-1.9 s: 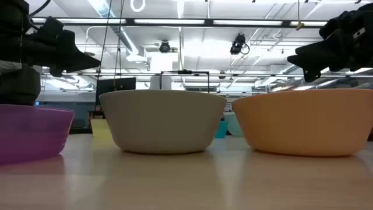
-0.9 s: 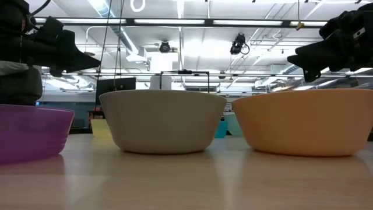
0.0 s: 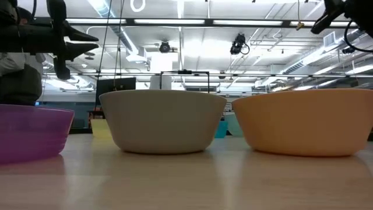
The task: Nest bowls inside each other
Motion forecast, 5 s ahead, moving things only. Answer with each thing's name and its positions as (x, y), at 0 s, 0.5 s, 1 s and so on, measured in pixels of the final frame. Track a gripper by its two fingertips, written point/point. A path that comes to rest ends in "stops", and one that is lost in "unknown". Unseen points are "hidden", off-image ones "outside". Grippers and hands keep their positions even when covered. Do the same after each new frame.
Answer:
beige bowl: (163, 121) (163, 121) (163, 121) (163, 121) (163, 121) (163, 121) (175, 83) (209, 75) (241, 97) (245, 118) (245, 122)
orange bowl: (305, 122) (305, 122) (305, 122) (305, 122) (305, 122) (305, 122) (327, 122) (338, 122) stops
turquoise bowl: (209, 129) (209, 129) (209, 129) (209, 129) (209, 129) (209, 129) (209, 129) (209, 129) (209, 129) (197, 129) (197, 129)
robot's left gripper: (99, 45)/(99, 40) (99, 46)/(99, 41) (108, 34)/(108, 30) (111, 48)/(108, 46) (107, 48)/(104, 46) (107, 48)/(104, 45) (111, 46)/(109, 43) (119, 39)/(117, 36) stops
robot's right gripper: outside outside outside/(268, 2) (200, 61)/(204, 66) (190, 82)/(198, 90) (196, 119)/(205, 123) (199, 93)/(200, 93) (231, 58)/(231, 58) (256, 85)/(256, 85) (262, 99)/(267, 99) (279, 71)/(285, 72)

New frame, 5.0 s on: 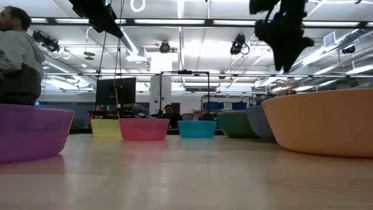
orange bowl: (339, 122) (339, 122) (337, 122) (303, 86) (259, 76) (238, 105) (235, 118) stops
grey-blue bowl: (285, 123) (285, 123) (285, 123) (285, 123) (285, 123) (286, 123) (286, 123) (286, 123) (287, 123) (259, 82) (232, 94)
green bowl: (245, 124) (245, 124) (245, 124) (245, 124) (245, 124) (239, 124) (235, 124) stops
turquoise bowl: (197, 129) (197, 129) (197, 129) (197, 129) (197, 129) (190, 129) (185, 129) stops
robot's left gripper: (121, 37)/(119, 35) (118, 37)/(116, 34) (118, 37)/(116, 35) (119, 38)/(117, 35) (130, 26)/(129, 23) (128, 30)/(126, 27) (123, 39)/(121, 36) (124, 39)/(122, 36) (124, 39)/(122, 36) (128, 35)/(127, 32) (129, 33)/(128, 30)
robot's right gripper: (279, 71)/(285, 72) (332, 90)/(338, 92) (355, 120)/(363, 123) (335, 80)/(335, 80) (260, 63)/(260, 63) (254, 94)/(257, 95) (268, 82)/(274, 84) (301, 102)/(307, 102) (305, 131)/(311, 130) (270, 80)/(270, 80) (239, 99)/(240, 99)

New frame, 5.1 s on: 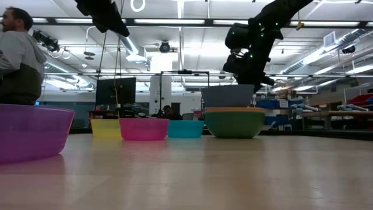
grey-blue bowl: (227, 100) (234, 113) (234, 117) stops
pink bowl: (144, 129) (144, 129) (144, 129) (144, 129) (144, 129) (142, 127) (151, 111) (204, 60) (232, 75) hidden hidden
robot's left gripper: (127, 36)/(126, 33) (127, 37)/(125, 34) (100, 61)/(96, 59) (108, 101)/(103, 103) (129, 113)/(124, 116) (126, 121)/(122, 123) (135, 122)/(135, 122) (203, 52)/(203, 52) (235, 81)/(235, 81) (232, 83)/(235, 81) (177, 86)/(172, 84)
robot's right gripper: (239, 102)/(242, 103) (249, 89)/(255, 90) (244, 56)/(248, 59) (268, 26)/(272, 31) (271, 27)/(274, 32) stops

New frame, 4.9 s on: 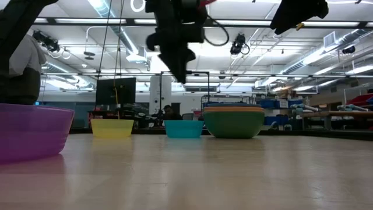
turquoise bowl: (184, 129) (184, 123) (184, 118) (184, 112) (210, 106) (236, 100) hidden hidden hidden hidden hidden
yellow bowl: (112, 128) (112, 128) (112, 128) (112, 128) (112, 128) (112, 128) (112, 128) (112, 128) (112, 128) (145, 94) (200, 71)
robot's left gripper: (183, 82)/(178, 81) (178, 112)/(173, 113) (175, 124)/(173, 126) (181, 113)/(181, 113) (218, 78)/(218, 78) (232, 77)/(233, 78) (171, 90)/(168, 89) (111, 102)/(106, 103) (106, 122)/(102, 125) (127, 107)/(127, 108) (201, 67)/(201, 67)
robot's right gripper: (272, 30)/(276, 34) (272, 29)/(276, 33) (272, 29)/(276, 33) (272, 29)/(276, 33) (276, 43)/(280, 46) (277, 48)/(281, 51) (277, 48)/(282, 52) (279, 46)/(284, 50) (277, 49)/(282, 53) (277, 49)/(282, 53) (269, 41)/(275, 44)

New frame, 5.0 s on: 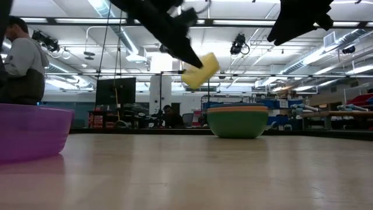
yellow bowl: (200, 71) (230, 97) hidden hidden hidden hidden hidden hidden hidden hidden hidden
purple bowl: (20, 134) (20, 134) (20, 134) (20, 134) (20, 134) (20, 134) (20, 134) (29, 121) (29, 135) stops
robot's left gripper: (201, 67)/(201, 67) (232, 95)/(232, 95) (235, 91)/(237, 92) (193, 32)/(192, 29) outside (15, 78)/(4, 71) outside outside (7, 105)/outside (23, 112)/(15, 105) (24, 116)/(19, 108)
robot's right gripper: (269, 41)/(275, 44) (271, 40)/(276, 43) (272, 41)/(277, 44) (274, 36)/(279, 39) outside/(262, 4) (251, 4)/(252, 13) (251, 5)/(252, 14) (251, 6)/(252, 15) (250, 7)/(251, 15) (252, 9)/(253, 18) (252, 10)/(253, 18)

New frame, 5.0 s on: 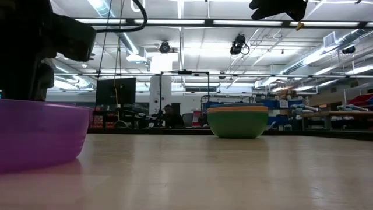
purple bowl: (29, 135) (34, 116) (202, 39) (214, 67) (227, 96) (232, 105) (235, 109) stops
robot's left gripper: (24, 116)/(19, 108) (41, 129)/(40, 129) (194, 46)/(194, 46) (223, 79)/(223, 79) (223, 101)/(223, 101) (221, 100)/(225, 99) (221, 85)/(224, 82) outside outside outside (95, 17)/(94, 14)
robot's right gripper: (252, 10)/(253, 18) (253, 11)/(254, 20) (256, 11)/(258, 18) (260, 16)/(262, 22) (265, 19)/(267, 24) (265, 19)/(267, 25) (264, 21)/(267, 25) (259, 6)/(260, 10) outside outside outside

